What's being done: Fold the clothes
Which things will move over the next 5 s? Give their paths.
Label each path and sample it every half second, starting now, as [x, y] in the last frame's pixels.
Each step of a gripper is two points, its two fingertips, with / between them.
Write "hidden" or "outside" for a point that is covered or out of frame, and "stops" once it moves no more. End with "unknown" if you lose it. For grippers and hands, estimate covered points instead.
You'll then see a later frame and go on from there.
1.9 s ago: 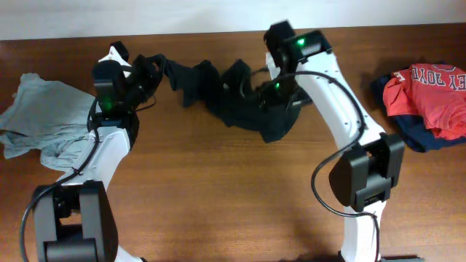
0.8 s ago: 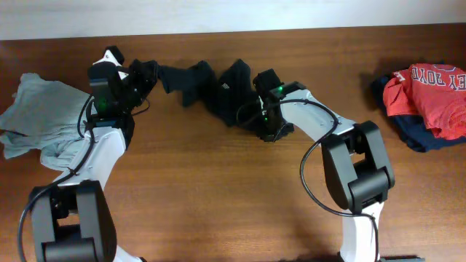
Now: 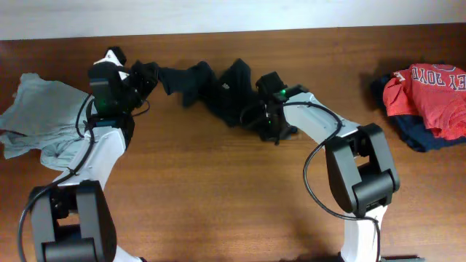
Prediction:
dark T-shirt: [233, 98] [227, 95] [223, 94] [210, 98] [188, 103] [182, 123] [205, 113] [218, 106] stops
robot's left gripper: [154, 64]/[154, 64] [142, 47]/[142, 47] [94, 42]/[94, 42] [64, 38]/[64, 38] [51, 50]/[51, 50] [34, 60]/[34, 60] [75, 30]/[75, 30] [114, 25]/[114, 25] [130, 33]/[160, 21] [149, 68]/[180, 58] [195, 115]/[216, 115]
robot's right gripper: [272, 136]/[272, 136] [297, 106]/[297, 106] [320, 83]/[321, 83] [332, 78]/[332, 78] [327, 79]/[327, 79] [351, 86]/[352, 86] [330, 69]/[331, 69] [306, 60]/[307, 60] [276, 55]/[304, 58] [287, 84]/[319, 88] [295, 96]/[327, 97]

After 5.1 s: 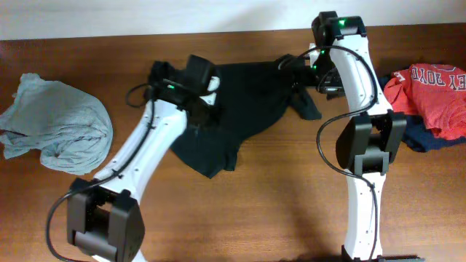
dark T-shirt: [221, 107] [221, 107] [221, 107] [222, 107] [222, 107] [223, 107] [250, 110] [259, 113] [250, 115] [234, 120] [224, 122]
robot's left gripper: [203, 120]/[224, 122] [213, 149]/[216, 150] [213, 158]/[213, 158] [210, 160]/[210, 160] [209, 160]/[209, 160] [210, 160]/[210, 160] [209, 160]/[209, 160] [209, 159]/[209, 159] [189, 151]/[189, 151] [163, 149]/[163, 149] [145, 137]/[164, 133]
robot's right gripper: [295, 97]/[327, 98] [294, 111]/[323, 112] [294, 114]/[319, 114] [293, 114]/[317, 115] [295, 116]/[314, 116] [308, 119]/[309, 119] [353, 121]/[354, 121] [345, 120]/[369, 128] [309, 109]/[333, 110] [303, 107]/[328, 108] [300, 104]/[324, 106]

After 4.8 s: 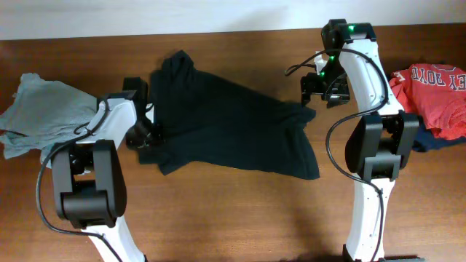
dark T-shirt: [225, 122] [222, 122] [222, 122] [222, 122] [222, 122] [222, 122] [222, 122] [223, 120] [227, 113] [232, 105] [232, 106]
robot's left gripper: [150, 147]/[158, 145] [139, 99]/[162, 96] [154, 57]/[180, 58] [168, 70]/[189, 73] [177, 64]/[177, 64] [178, 51]/[178, 51] [181, 52]/[181, 52] [180, 52]/[180, 52] [175, 27]/[175, 27] [150, 21]/[184, 24] [149, 60]/[184, 60]
robot's right gripper: [302, 105]/[327, 107] [297, 100]/[317, 103] [295, 109]/[314, 112] [295, 108]/[313, 111] [296, 108]/[312, 111] [297, 112]/[311, 115] [299, 115]/[311, 117] [305, 117]/[306, 117] [308, 73]/[308, 73] [301, 52]/[331, 55] [322, 74]/[354, 82]

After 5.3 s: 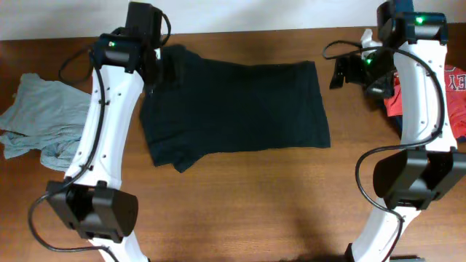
dark T-shirt: [232, 106] [232, 106] [232, 106] [232, 106] [230, 107] [228, 109] [228, 110] [226, 113] [225, 115] [225, 110] [225, 99]
robot's left gripper: [140, 84]/[179, 78] [156, 131]/[192, 124] [157, 156]/[189, 148] [159, 161]/[188, 153] [168, 158]/[187, 151] [174, 153]/[176, 153] [174, 153]/[176, 153] [174, 153]/[176, 153] [170, 164]/[171, 164] [164, 146]/[165, 146] [162, 120]/[163, 119]
robot's right gripper: [330, 88]/[363, 96] [307, 116]/[338, 120] [303, 138]/[330, 141] [304, 137]/[330, 139] [304, 135]/[329, 136] [306, 145]/[328, 146] [296, 155]/[318, 158] [307, 154]/[311, 155] [312, 163]/[312, 163] [316, 142]/[316, 142] [313, 120]/[313, 120]

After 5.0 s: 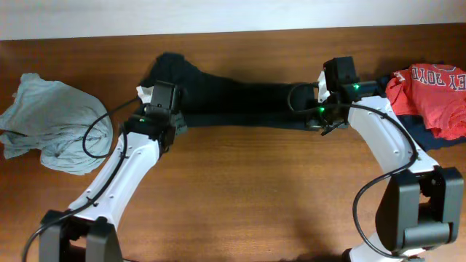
robot's left gripper: [162, 120]/[163, 119] [166, 114]/[167, 114] [159, 109]/[173, 104] [148, 87]/[171, 83] [143, 54]/[167, 50] [162, 46]/[178, 46] [164, 56]/[176, 55] [169, 62]/[173, 62] [169, 56]/[169, 56] [177, 61]/[177, 61] [177, 63]/[177, 63]
robot's right gripper: [313, 120]/[313, 120] [311, 120]/[311, 120] [302, 121]/[315, 122] [299, 99]/[327, 102] [298, 81]/[326, 83] [297, 87]/[324, 89] [296, 88]/[324, 90] [297, 89]/[323, 90] [298, 91]/[320, 92] [287, 97]/[306, 98] [293, 96]/[293, 96]

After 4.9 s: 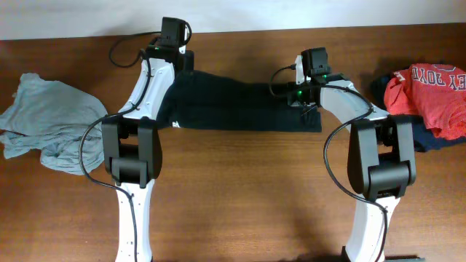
dark T-shirt: [224, 102] [224, 102] [227, 107] [227, 112] [226, 112] [226, 112] [234, 113] [248, 113] [247, 113] [239, 113] [234, 113]
robot's left gripper: [177, 61]/[177, 61] [170, 61]/[170, 61] [162, 78]/[162, 78] [162, 106]/[162, 106] [149, 106]/[171, 108] [128, 89]/[163, 83] [118, 84]/[152, 75] stops
robot's right gripper: [293, 96]/[293, 96] [296, 92]/[296, 92] [305, 104]/[305, 104] [315, 104]/[315, 104] [301, 108]/[330, 111] [300, 116]/[322, 119] [300, 119]/[311, 121] [321, 123]/[321, 124] [328, 111]/[329, 111] [280, 115]/[285, 114] [267, 108]/[296, 104]

